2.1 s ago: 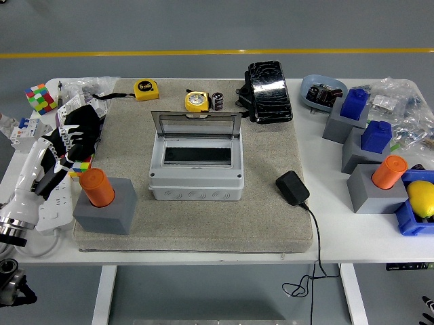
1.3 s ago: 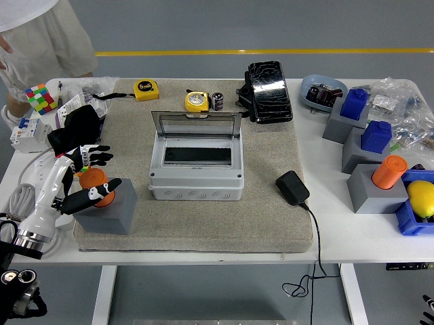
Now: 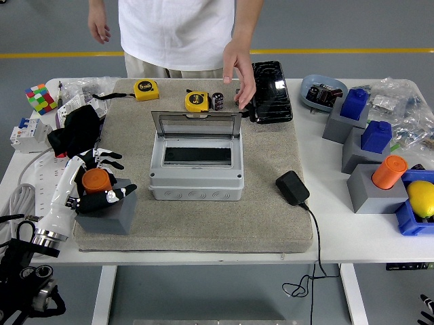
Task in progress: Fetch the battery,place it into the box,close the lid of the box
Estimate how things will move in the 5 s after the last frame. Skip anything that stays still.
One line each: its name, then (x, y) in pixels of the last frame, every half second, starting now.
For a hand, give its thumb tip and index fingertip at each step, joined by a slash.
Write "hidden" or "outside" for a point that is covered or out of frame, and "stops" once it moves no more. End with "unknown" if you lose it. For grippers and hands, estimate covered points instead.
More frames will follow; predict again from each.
orange cylindrical battery: (99, 188) (99, 188) (98, 172) (140, 137) (186, 141) (193, 146) (191, 144) (189, 145) (197, 153) (208, 161) (208, 161)
left robot hand: (136, 186)/(122, 157) (136, 183)/(118, 167) (136, 165)/(115, 165) (182, 148)/(160, 132) (213, 159)/(207, 132) (220, 168)/(219, 139) (218, 163)/(218, 136) (218, 165)/(218, 132) (227, 156)/(227, 120) (236, 142)/(233, 101) (223, 125)/(216, 87)
human hand on the left: (108, 31)/(106, 41) (130, 22)/(132, 26) (133, 29)/(133, 33) (138, 35)/(136, 39) stops
human hand on the right: (227, 82)/(241, 108) (227, 126)/(244, 156) (227, 129)/(244, 162) stops

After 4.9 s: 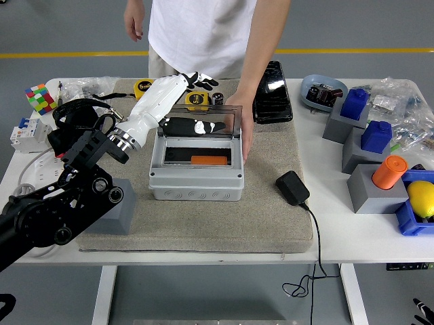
tinted transparent box lid: (198, 121) (198, 121) (197, 129) (197, 138) (197, 150) stops
left robot hand: (224, 125)/(218, 84) (218, 123)/(210, 101) (213, 147)/(205, 117) (212, 155)/(205, 128) (205, 138)/(200, 112) (164, 92)/(159, 67) (124, 62)/(119, 37) (103, 55)/(94, 29) (102, 66)/(92, 41) (109, 74)/(99, 49) (111, 75)/(100, 49)
right robot hand: (414, 299)/(414, 316) (415, 299)/(415, 316) (416, 297)/(416, 315) (415, 298)/(415, 315) (415, 298)/(415, 315) (414, 297)/(414, 314) (414, 291)/(415, 308) (414, 288)/(415, 305) (411, 291)/(413, 308) (409, 295)/(411, 311) (408, 297)/(410, 313)
human hand on the right: (227, 130)/(244, 162) (227, 130)/(244, 162) (226, 130)/(244, 162) (225, 130)/(244, 162) (205, 119)/(221, 147) (99, 67)/(105, 79) outside outside outside outside outside

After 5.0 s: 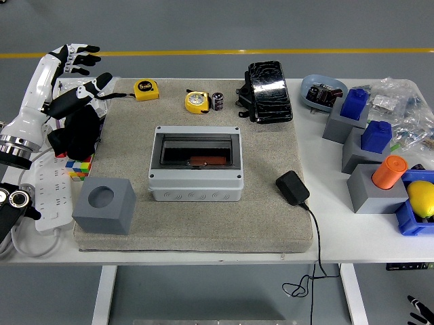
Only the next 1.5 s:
left robot hand: (111, 75)/(100, 49) (106, 69)/(94, 43) (104, 66)/(92, 40) (102, 64)/(90, 38)

